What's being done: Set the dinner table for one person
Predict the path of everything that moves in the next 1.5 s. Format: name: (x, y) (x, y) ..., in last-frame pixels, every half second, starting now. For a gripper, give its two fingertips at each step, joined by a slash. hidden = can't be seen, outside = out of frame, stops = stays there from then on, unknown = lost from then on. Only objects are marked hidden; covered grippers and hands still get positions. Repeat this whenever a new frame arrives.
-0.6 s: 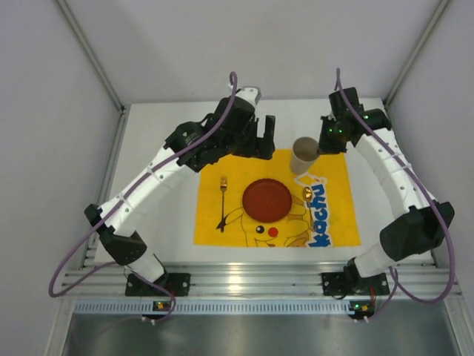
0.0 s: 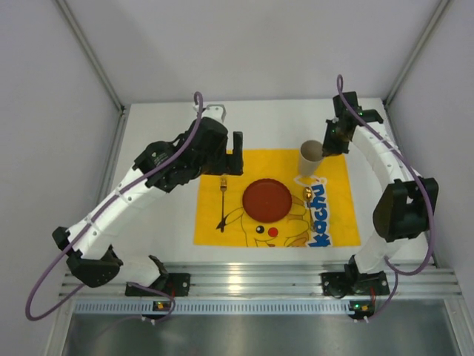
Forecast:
robot's left gripper: (211, 161)/(241, 163) (199, 166)/(230, 166) (196, 163)/(226, 162) (177, 170)/(207, 167)
robot's right gripper: (325, 155)/(326, 155) (316, 156)/(331, 160) (314, 135)/(341, 143) (311, 187)/(331, 189)

